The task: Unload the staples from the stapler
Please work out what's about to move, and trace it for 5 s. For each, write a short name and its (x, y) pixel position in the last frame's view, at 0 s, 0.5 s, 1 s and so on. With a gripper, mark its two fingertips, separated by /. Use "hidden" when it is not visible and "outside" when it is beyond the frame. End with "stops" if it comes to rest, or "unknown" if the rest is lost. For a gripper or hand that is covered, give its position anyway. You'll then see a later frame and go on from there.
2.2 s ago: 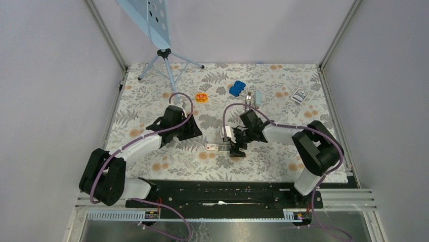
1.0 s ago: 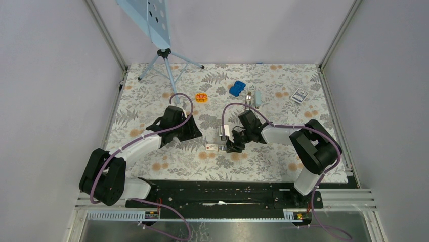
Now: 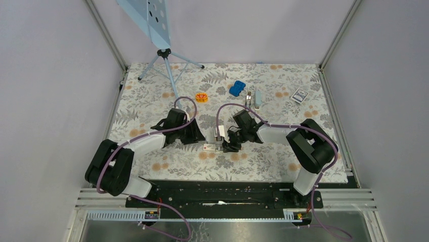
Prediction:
left gripper: (205, 140)/(203, 138) (208, 144)/(205, 142) (209, 145)/(205, 143) (209, 145)/(206, 144) (210, 145)/(207, 144) (210, 145)/(207, 144) (211, 145)/(208, 143) (212, 144)/(209, 142) (206, 139)/(201, 138) (200, 135)/(194, 134) (199, 140)/(195, 139)
right gripper: (223, 151)/(223, 144) (223, 151)/(222, 144) (222, 151)/(222, 144) (222, 151)/(221, 144) (222, 151)/(221, 144) (221, 150)/(220, 143) (220, 149)/(219, 142) (221, 151)/(219, 141) (232, 144)/(223, 132) (241, 134)/(241, 127) (236, 140)/(237, 137)

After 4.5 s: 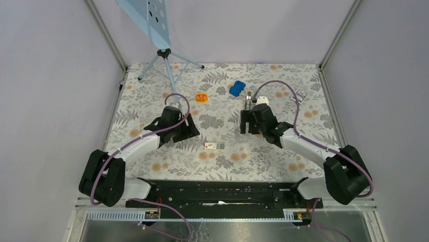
left gripper: (200, 134)/(193, 134) (198, 141)/(195, 139) (200, 146)/(198, 144) (203, 148)/(202, 146) (204, 148)/(204, 146) (205, 148)/(205, 146) (205, 148)/(205, 146) (204, 149)/(205, 146) (204, 149)/(204, 147) (202, 148)/(203, 146) (186, 127)/(185, 120)
right gripper: (242, 133)/(243, 127) (236, 141)/(236, 137) (231, 147)/(232, 144) (228, 148)/(229, 146) (225, 148)/(226, 145) (222, 148)/(223, 146) (218, 148)/(219, 146) (217, 149)/(218, 146) (217, 149)/(217, 147) (218, 150)/(218, 147) (229, 137)/(228, 130)

